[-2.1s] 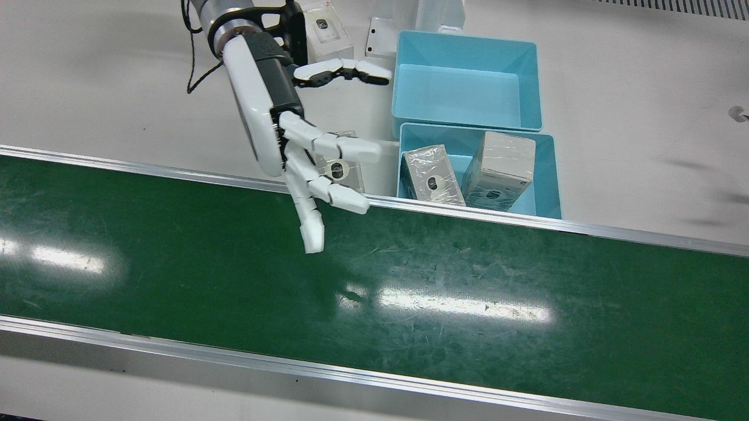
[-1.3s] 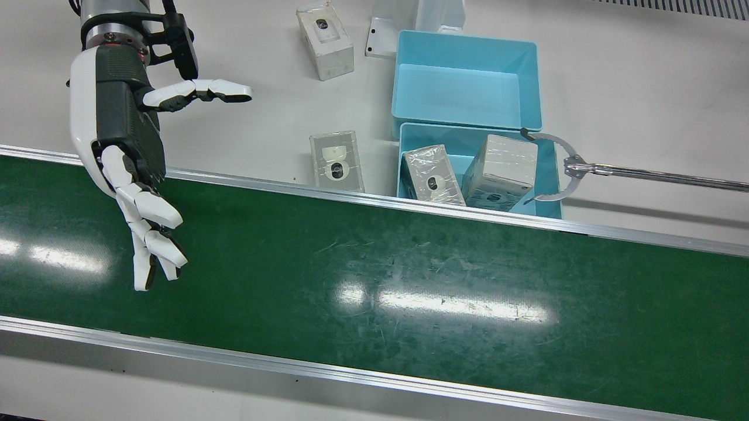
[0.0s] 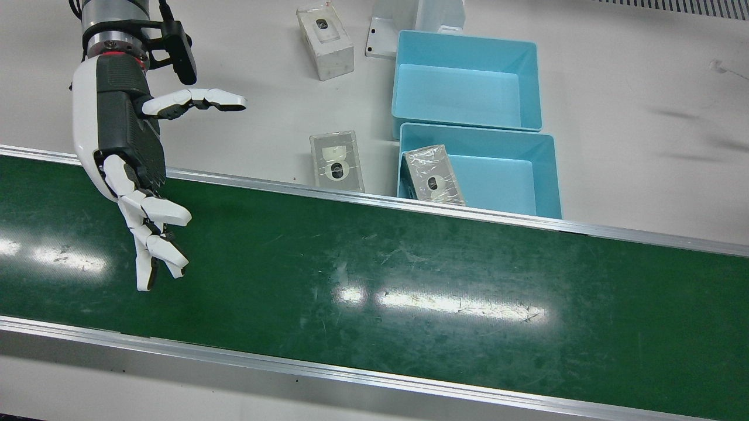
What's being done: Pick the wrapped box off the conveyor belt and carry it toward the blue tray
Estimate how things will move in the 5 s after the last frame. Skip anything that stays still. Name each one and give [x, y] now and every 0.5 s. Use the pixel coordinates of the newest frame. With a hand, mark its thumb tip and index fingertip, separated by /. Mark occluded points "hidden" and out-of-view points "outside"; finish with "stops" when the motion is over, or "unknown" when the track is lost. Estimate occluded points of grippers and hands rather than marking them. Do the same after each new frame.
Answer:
large plastic-wrapped box: hidden hidden hidden hidden hidden [737, 338] [728, 334] [712, 327] [703, 322] [685, 316] [665, 311]
small white box: [325, 41] [325, 41] [325, 41] [325, 41] [325, 41] [325, 41] [317, 42] [301, 45] [358, 28] hidden hidden
metal grabber tool with green handle: hidden hidden [720, 181] [692, 98] [633, 71] [564, 62] [525, 61] [510, 67] [550, 36] [639, 81] [725, 132]
white five-fingered robot hand: [243, 103]/[188, 218] [245, 104]/[197, 214] [247, 106]/[205, 212] [250, 109]/[209, 212] [251, 110]/[211, 212] [251, 111]/[213, 212] stops
human hand: outside outside outside outside outside [706, 99]/[680, 96] [691, 104]/[669, 99] [665, 114]/[649, 106] outside outside outside

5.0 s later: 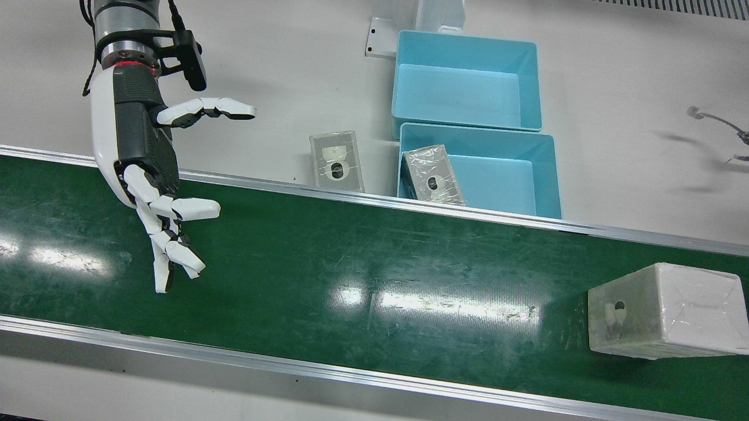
large plastic-wrapped box: [667, 311] [644, 308] [621, 304] [593, 301] [562, 297] [531, 293] [494, 287] [456, 281] [421, 276] [389, 272] [360, 268]
metal grabber tool with green handle: [726, 131] [715, 145] [704, 160] stops
white five-fingered robot hand: [254, 112]/[218, 209] [254, 112]/[218, 209] [254, 112]/[218, 209] [254, 112]/[218, 209] [243, 125]/[196, 235] [231, 137]/[173, 263] [237, 151]/[182, 270] [244, 164]/[193, 275] [248, 172]/[200, 279] [251, 173]/[205, 279] [256, 174]/[211, 284]

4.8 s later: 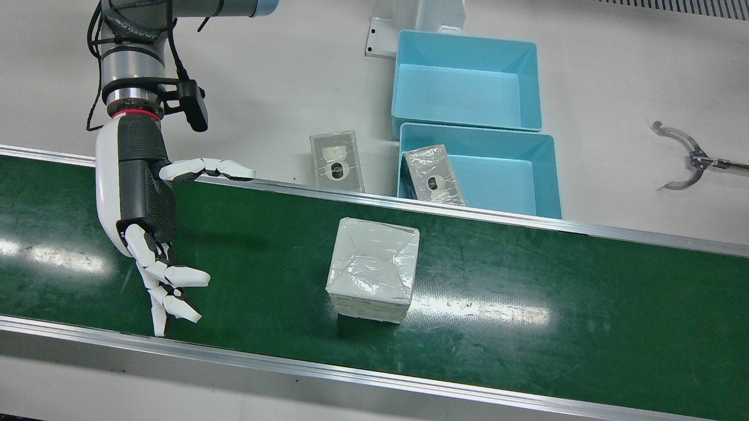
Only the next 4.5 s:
large plastic-wrapped box: [372, 270] [346, 267] [317, 262] [284, 258] [251, 253] [286, 209] [326, 163] [372, 125] [435, 102] [498, 80]
white five-fingered robot hand: [253, 174]/[207, 280] [260, 174]/[214, 290] [266, 179]/[223, 295] [270, 192]/[232, 293] [275, 204]/[242, 290] [296, 160]/[282, 253] [317, 113]/[324, 214] [355, 73]/[374, 175] [426, 48]/[445, 136] [497, 24]/[515, 97]

